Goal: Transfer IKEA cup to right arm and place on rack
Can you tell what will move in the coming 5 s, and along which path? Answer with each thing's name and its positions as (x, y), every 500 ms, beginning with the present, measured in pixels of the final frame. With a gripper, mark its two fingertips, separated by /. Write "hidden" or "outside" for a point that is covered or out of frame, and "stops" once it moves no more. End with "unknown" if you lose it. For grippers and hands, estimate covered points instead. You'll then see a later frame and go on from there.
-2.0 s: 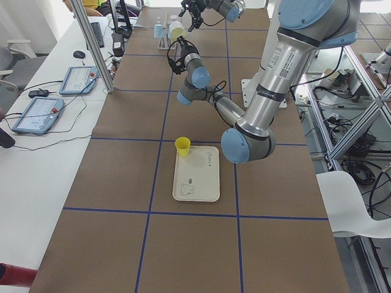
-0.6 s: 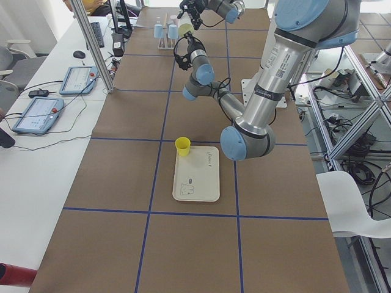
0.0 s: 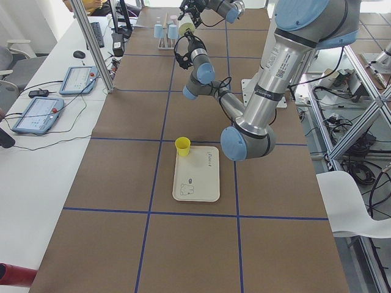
pale cream cup: (186, 26) (181, 24) (173, 21) (159, 18) (156, 14) (152, 9) (155, 11) (158, 13) (159, 15) stops
robot's left gripper: (190, 32)/(189, 31) (191, 37)/(185, 28) (183, 45)/(178, 36) (182, 47)/(177, 37) stops
robot's right gripper: (179, 22)/(185, 32) (177, 21)/(184, 31) (167, 17)/(174, 26) (150, 14)/(155, 18) (144, 10)/(147, 9) (148, 10)/(149, 6) (151, 13)/(152, 8) (153, 15)/(154, 11) (154, 17)/(154, 13) stops

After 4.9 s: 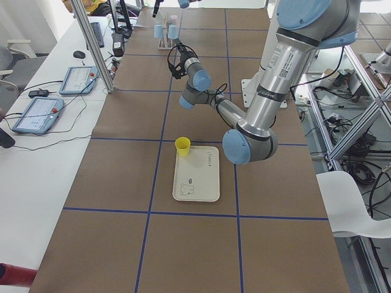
pale cream cup: (158, 17) (159, 18) (159, 19) (159, 20) (159, 21) (159, 23) stops
robot's left gripper: (182, 49)/(177, 40) (182, 48)/(177, 39) (182, 48)/(177, 39) (182, 47)/(177, 37) (183, 46)/(178, 37) (183, 46)/(178, 37) (183, 46)/(178, 36) (179, 48)/(174, 38) (168, 84)/(167, 72) (158, 122)/(159, 109) (165, 143)/(166, 131)
robot's right gripper: (154, 19)/(155, 15) (154, 20)/(155, 16) (154, 20)/(155, 16) (154, 21)/(155, 17) (154, 22)/(155, 17) (154, 22)/(155, 17) (154, 22)/(156, 15) (151, 20)/(153, 15) (152, 28)/(156, 24) (154, 35)/(157, 32) (154, 39)/(158, 36)

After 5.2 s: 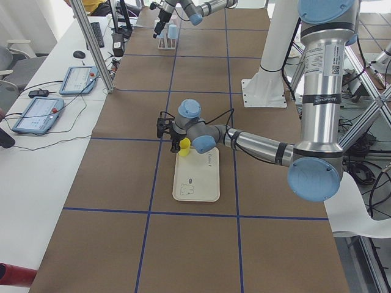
yellow cup: (183, 146) (182, 146) (182, 145) (180, 131) (177, 114) (180, 91) (185, 67) (187, 50) (185, 39) (184, 28) (181, 21)
robot's left gripper: (172, 150)/(172, 139) (179, 154)/(179, 144) (183, 153)/(183, 145) (183, 145)/(183, 145) (179, 123)/(179, 122) (177, 89)/(177, 88) (188, 71)/(188, 70) (188, 53)/(188, 52) (188, 39)/(188, 39) (185, 30)/(184, 29) (184, 28)/(183, 28)
robot's right gripper: (154, 39)/(158, 36) (155, 40)/(158, 37) (155, 40)/(158, 37) (155, 40)/(158, 37) (155, 40)/(158, 37) (155, 38)/(158, 36) (160, 33)/(164, 32) (167, 26)/(172, 29) (172, 18)/(179, 24) (175, 10)/(184, 18) (177, 4)/(186, 15)

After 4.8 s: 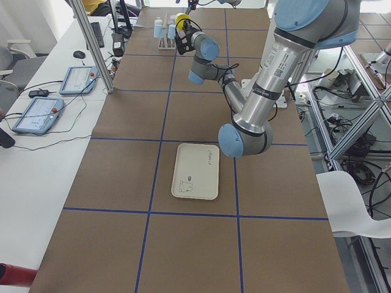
yellow cup: (183, 21) (180, 19) (178, 18) (178, 17) (179, 15) (180, 15) (180, 14) (181, 14) (181, 13) (178, 13) (174, 13)
robot's left gripper: (184, 29)/(184, 28) (182, 26)/(182, 25) (181, 27)/(181, 26) (181, 26)/(181, 25) (182, 22)/(182, 22) (182, 22)/(182, 21) (183, 21)/(183, 21) (183, 20)/(183, 19) (183, 19)/(183, 19) (186, 22)/(181, 14) (185, 30)/(180, 19)

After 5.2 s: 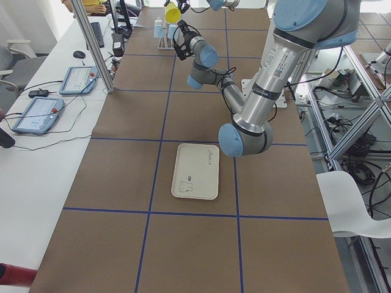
yellow cup: (172, 13) (159, 11) (151, 9) (152, 8) (154, 6) (153, 7) (153, 9) (154, 10) (156, 12) (157, 13) (158, 15)
robot's left gripper: (184, 35)/(179, 24) (181, 52)/(178, 40) (173, 74)/(172, 60) stops
robot's right gripper: (165, 9)/(172, 18) (152, 12)/(158, 16) (143, 8)/(147, 7) (145, 6)/(147, 2) (149, 8)/(150, 4) (148, 10)/(150, 5) (149, 10)/(150, 6) (151, 12)/(153, 8) (151, 13)/(153, 9) stops

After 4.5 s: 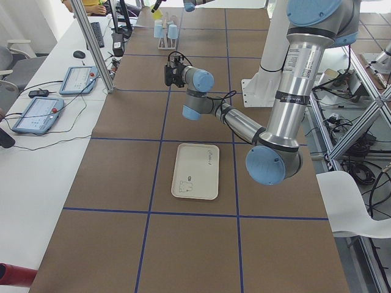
robot's left gripper: (173, 75)/(173, 62) (173, 75)/(173, 62) (174, 74)/(173, 60) (174, 73)/(174, 60) (174, 73)/(174, 59) (168, 82)/(169, 68) (157, 118)/(163, 106) (144, 160)/(153, 150) (153, 183)/(162, 166) (158, 190)/(166, 171) (157, 191)/(165, 171)
robot's right gripper: (152, 14)/(154, 10) (153, 15)/(155, 11) (154, 16)/(155, 12) (154, 17)/(156, 13) (155, 17)/(157, 12) (155, 14)/(157, 9) (161, 2)/outside (178, 0)/outside (190, 5)/outside (195, 7)/(195, 2) (195, 10)/(195, 4)

